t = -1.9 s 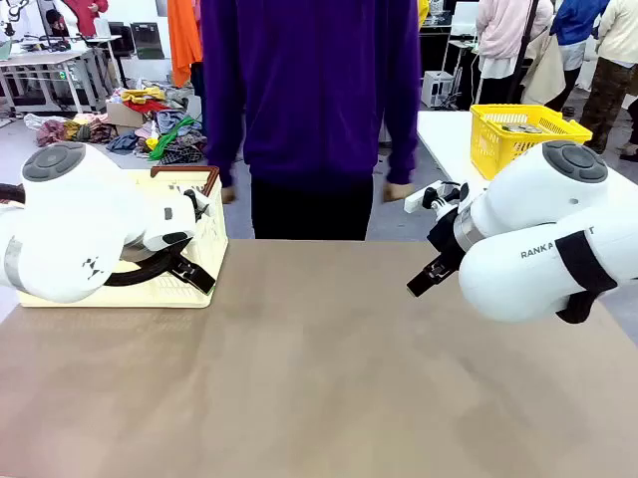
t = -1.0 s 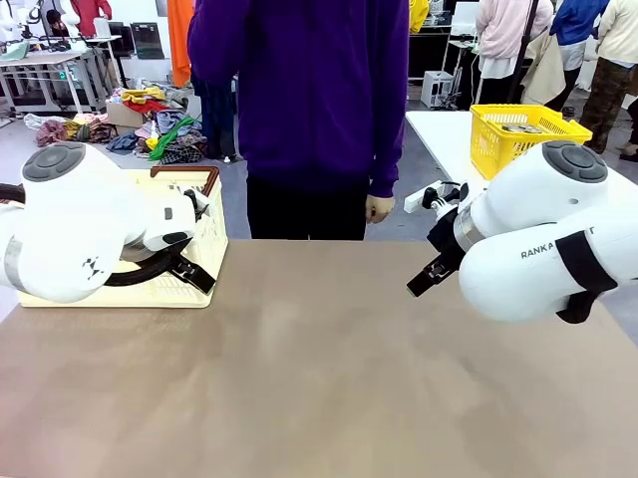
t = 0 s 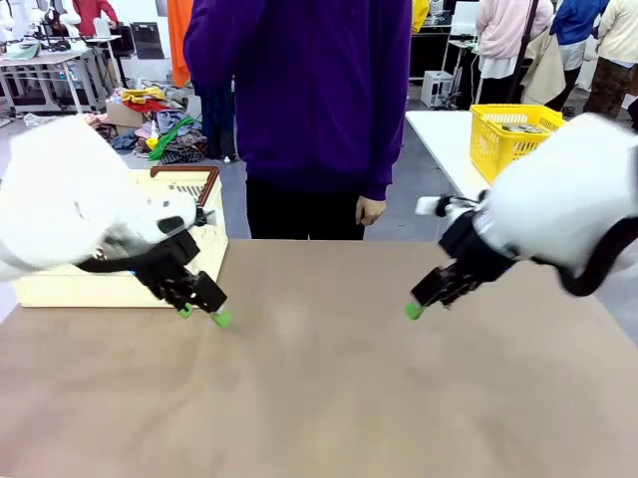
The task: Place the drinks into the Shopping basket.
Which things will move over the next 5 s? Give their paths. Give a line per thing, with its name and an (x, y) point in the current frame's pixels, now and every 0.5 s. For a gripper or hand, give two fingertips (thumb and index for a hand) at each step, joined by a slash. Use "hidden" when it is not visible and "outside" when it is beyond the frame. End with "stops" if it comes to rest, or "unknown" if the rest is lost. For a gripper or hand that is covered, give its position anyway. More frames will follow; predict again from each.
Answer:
green soda can: (506, 146) (506, 146) (506, 146) (506, 146) (506, 146) (525, 98) (537, 91) (481, 259) (485, 336) (489, 347) (489, 347)
hand on the left: outside (248, 208)/(245, 211) (260, 219)/(255, 222) (303, 225)/(297, 229) (323, 223)/(318, 229) (310, 227)/(304, 234) (281, 234)/(274, 240) (247, 216)/(240, 221) (237, 194)/(231, 198) (247, 198)/(241, 202) (260, 210)/(254, 214)
hand on the right: (358, 222)/(364, 224) (360, 220)/(367, 222) (377, 207)/(384, 208) (458, 136)/(466, 138) (506, 115)/(517, 114) (520, 82)/(534, 75) (524, 74)/(545, 66) (463, 235)/(495, 236) (458, 315)/(489, 310) (441, 296)/(463, 293) (416, 258)/(430, 259)
robot's left gripper: (225, 323)/(193, 312) (120, 197)/(113, 236) outside outside outside stops
robot's right gripper: (442, 305)/(410, 314) (561, 251)/(556, 206) outside outside outside outside outside outside outside outside outside

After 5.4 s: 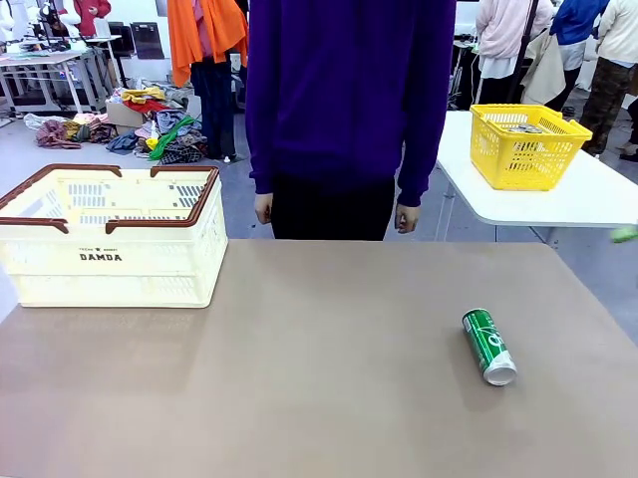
green soda can: (489, 347) (489, 347) (489, 347) (489, 347) (489, 347) (492, 346) (496, 345) hidden hidden (602, 314) (573, 284)
blue Pocari Sweat can: (512, 148) (512, 148) (512, 148) (512, 148) (514, 125) (484, 129) (428, 207) (403, 304) (401, 339) (401, 354) (401, 354)
hand on the left: (270, 219)/(265, 223) (278, 235)/(272, 240) (284, 235)/(277, 240) (293, 235)/(286, 240) (299, 235)/(293, 239) (293, 235)/(287, 239) (277, 231)/(269, 236) (262, 220)/(255, 225) (260, 215)/(254, 220) (270, 224)/(264, 229) (277, 234)/(270, 238)
hand on the right: (397, 227)/(403, 232) (401, 238)/(409, 241) (406, 221)/(414, 224) (465, 156)/(474, 157) (515, 98)/(529, 94) (477, 118)/(497, 115) (419, 185)/(444, 194) (394, 267)/(419, 290) (395, 267)/(431, 282) (393, 231)/(408, 237) (390, 234)/(398, 237)
robot's right gripper: outside/(624, 235) (561, 271)/(515, 254) (561, 275)/(514, 263) (527, 311)/(481, 311) (513, 341)/(466, 340) (507, 350)/(467, 349) (509, 352)/(486, 349) outside/(624, 349) outside (576, 330)/(559, 320) (567, 301)/(549, 292)

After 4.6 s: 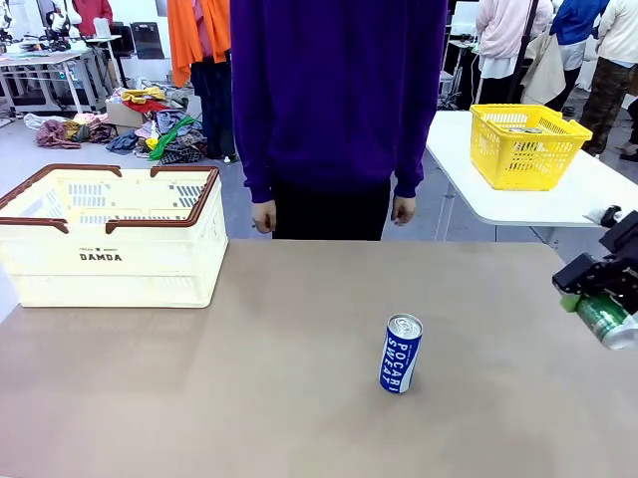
green soda can: (602, 314) (565, 277) (373, 229) (322, 258) (288, 281) (276, 298) (253, 319) (254, 334) (257, 338) stops
hand on the left: (274, 228)/(267, 232) (278, 235)/(271, 239) (273, 237)/(265, 242) (281, 224)/(274, 228) (280, 216)/(274, 220) (270, 216)/(265, 220) outside outside outside (267, 218)/(261, 222) (268, 218)/(261, 222)
hand on the right: (393, 219)/(399, 223) (389, 238)/(398, 240) outside outside (386, 217)/(393, 220) (375, 216)/(381, 219) outside outside outside (380, 224)/(386, 228) (378, 223)/(385, 227)
robot's right gripper: (574, 323)/(557, 314) (538, 290)/(519, 281) (361, 248)/(341, 237) (284, 302)/(263, 292) (290, 293)/(270, 283) (285, 314)/(263, 311) (265, 331)/(244, 330) (268, 344)/(248, 343) (278, 341)/(240, 340) (295, 298)/(246, 296) (395, 216)/(346, 191)

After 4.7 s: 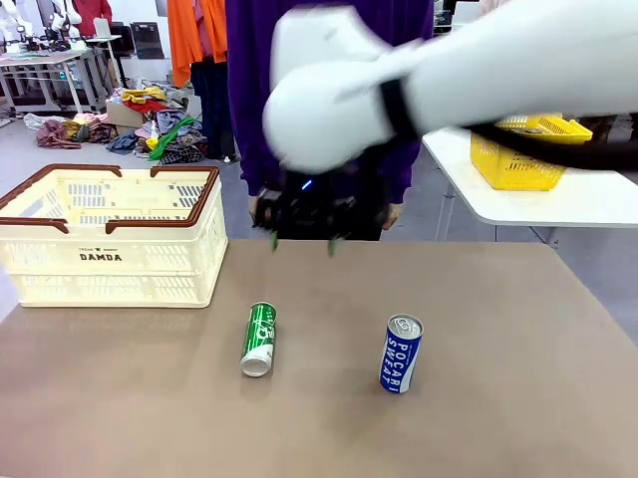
robot's left gripper: outside outside outside outside outside outside outside (51, 199)/(41, 251) (283, 320)/(230, 329) (300, 368)/(249, 361) (311, 374)/(259, 365)
robot's right gripper: (331, 254)/(279, 247) (427, 223)/(392, 185) (469, 215)/(464, 157) (469, 220)/(460, 167) outside outside stops

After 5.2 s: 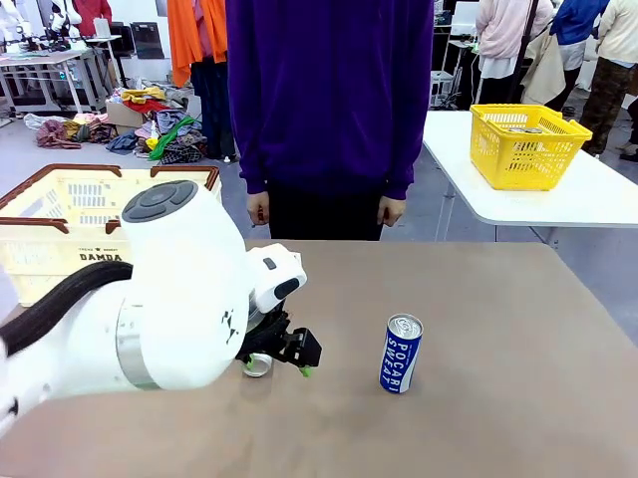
green soda can: (258, 340) (258, 340) (258, 340) (258, 340) (265, 341) (260, 302) (243, 235) (176, 195) (114, 173) (120, 190) (129, 195)
robot's left gripper: (310, 372)/(258, 364) (287, 334)/(239, 332) (292, 342)/(244, 342) (289, 340)/(243, 340) (290, 345)/(252, 345) (283, 350)/(264, 349) (275, 276)/(257, 274) (173, 154)/(155, 151) (131, 194)/(113, 192) (135, 202)/(118, 200) (143, 206)/(126, 203)

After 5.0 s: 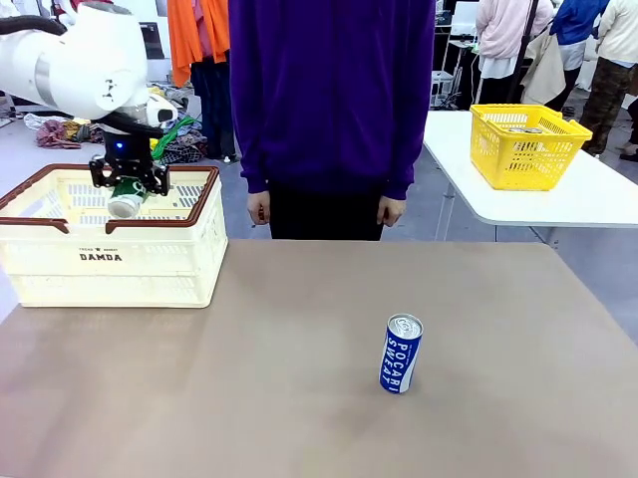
green soda can: (129, 195) (134, 214) (137, 226) (150, 248) (159, 261) (168, 261) (183, 262) (192, 262) stops
robot's left gripper: (143, 206)/(126, 203) (151, 223)/(135, 222) (155, 239)/(140, 238) (164, 234)/(133, 232) (168, 223)/(127, 222) (154, 184)/(114, 201) (22, 171)/(24, 228) outside outside stops

